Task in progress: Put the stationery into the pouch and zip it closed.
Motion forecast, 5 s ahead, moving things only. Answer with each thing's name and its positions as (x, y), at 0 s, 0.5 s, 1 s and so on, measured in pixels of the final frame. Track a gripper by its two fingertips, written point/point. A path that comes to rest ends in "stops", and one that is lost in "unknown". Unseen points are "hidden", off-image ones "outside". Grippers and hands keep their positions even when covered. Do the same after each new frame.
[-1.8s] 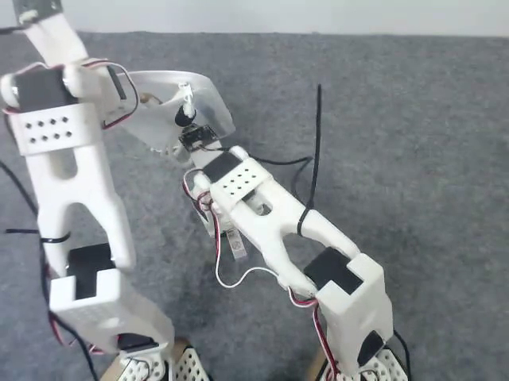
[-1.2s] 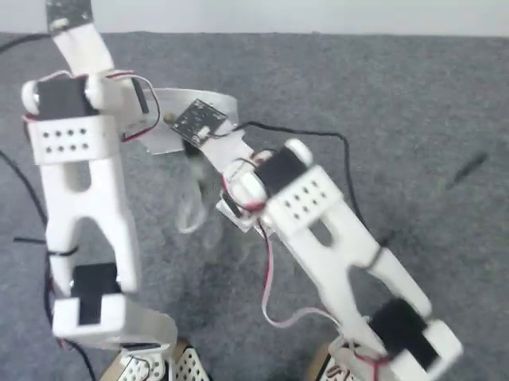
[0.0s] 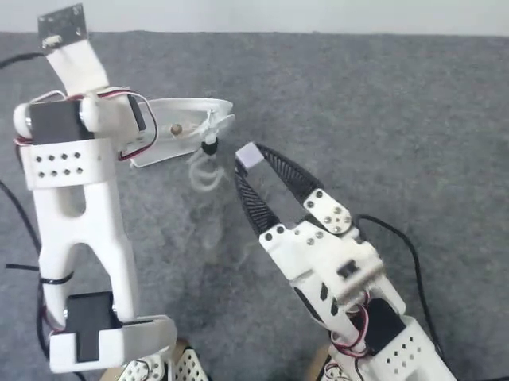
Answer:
white eraser: (250, 157) (220, 128) (185, 118) hidden hidden hidden hidden hidden hidden hidden hidden
right gripper: (237, 159)/(256, 144) (205, 133)/(226, 114) (173, 117)/(188, 102) (176, 135)/(192, 119) (179, 154)/(196, 136) (182, 172)/(200, 152) (189, 170)/(209, 151) (192, 167)/(215, 148) (196, 151)/(216, 141) (200, 155)/(224, 136) (203, 159)/(219, 147)

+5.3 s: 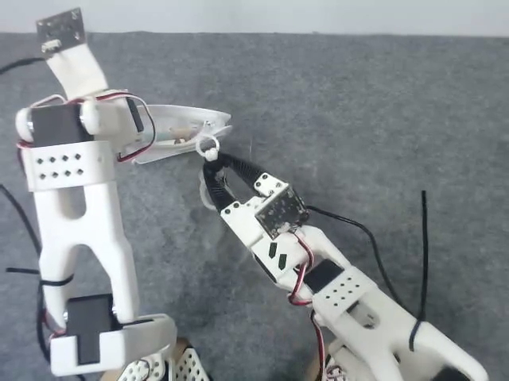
translucent zipper pouch: (171, 132) (182, 141) (181, 167) (180, 193) (178, 200) (174, 190) (168, 160) (180, 151) (229, 162) (277, 192) (287, 189)
left gripper: (118, 132)/(124, 130) (142, 120)/(149, 118) (164, 133)/(182, 139) (185, 147)/(216, 161) (187, 159)/(223, 176) (171, 172)/(209, 189) (136, 200)/(173, 210) (115, 167)/(151, 166) (172, 134)/(205, 140) (209, 162)/(247, 194) (206, 201)/(254, 237)
right gripper: (205, 162)/(216, 154) (193, 208)/(202, 199) (202, 213)/(210, 205) (210, 219)/(219, 210) (217, 207)/(226, 198) (219, 182)/(229, 173) (213, 137)/(224, 130) (241, 150)/(251, 145) (243, 216)/(253, 210) (256, 223)/(266, 214) (266, 216)/(277, 207)

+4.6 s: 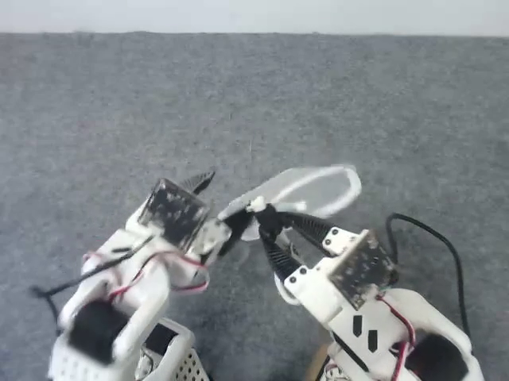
translucent zipper pouch: (286, 198) (287, 187) (285, 184) (280, 181) (279, 178) (278, 174) (277, 171) (276, 172) (275, 174) (273, 174) (271, 172)
left gripper: (215, 171)/(254, 208) (204, 208)/(254, 244) (230, 211)/(273, 251) (247, 200)/(265, 217) (243, 202)/(263, 219) (235, 207)/(265, 232) (230, 209)/(266, 240) (237, 199)/(266, 225) (244, 189)/(266, 209) (248, 183)/(265, 199) (247, 185)/(261, 197)
right gripper: (259, 221)/(270, 212) (267, 215)/(278, 205) (264, 209)/(276, 200) (261, 208)/(273, 198) (265, 201)/(277, 191) (270, 192)/(283, 182) (273, 187)/(287, 177) (271, 195)/(284, 186) (269, 204)/(281, 195) (271, 201)/(283, 193) (280, 180)/(292, 172)

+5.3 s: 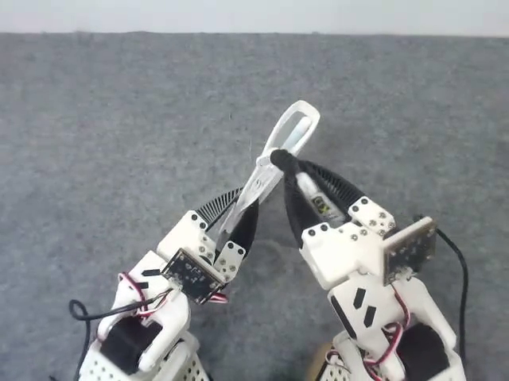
translucent zipper pouch: (270, 171) (270, 171) (270, 170) (270, 169) (268, 167) (266, 165) (264, 164) (250, 158) (227, 157) (196, 160) (178, 162)
left gripper: (247, 187)/(258, 196) (247, 188)/(258, 197) (248, 189)/(259, 198) (248, 189)/(259, 198) (245, 188)/(256, 196) (241, 186)/(252, 195) (237, 185)/(247, 193) (206, 175)/(234, 183) (173, 169)/(208, 172) (138, 166)/(173, 161) (122, 163)/(152, 155)
right gripper: (285, 167)/(297, 160) (307, 128)/(321, 125) (324, 98)/(336, 98) (340, 79)/(352, 80) (365, 72)/(378, 73) (392, 68)/(406, 70) (418, 64)/(434, 67) (341, 109)/(363, 107) (303, 134)/(325, 130) (290, 146)/(311, 141) (282, 154)/(298, 150)

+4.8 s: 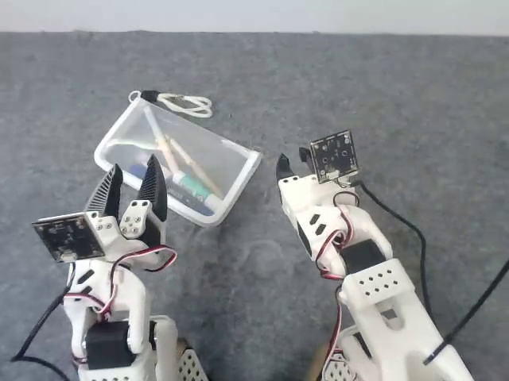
left gripper: (117, 164)/(153, 154) (131, 161)/(150, 157) (135, 161)/(143, 160) (134, 161)/(140, 161) (132, 164)/(138, 164) (129, 168)/(134, 168) (132, 155)/(140, 156) (144, 160)/(161, 159) (158, 174)/(187, 173) (162, 191)/(191, 191) (165, 229)/(195, 229)
right gripper: (282, 153)/(302, 148) (282, 155)/(293, 153) (282, 156)/(288, 156) (287, 155)/(293, 154) (304, 150)/(309, 149) (325, 167)/(331, 166) (338, 186)/(343, 186) (359, 199)/(365, 198) (381, 208)/(386, 207) (378, 224)/(383, 224) (374, 259)/(379, 258)

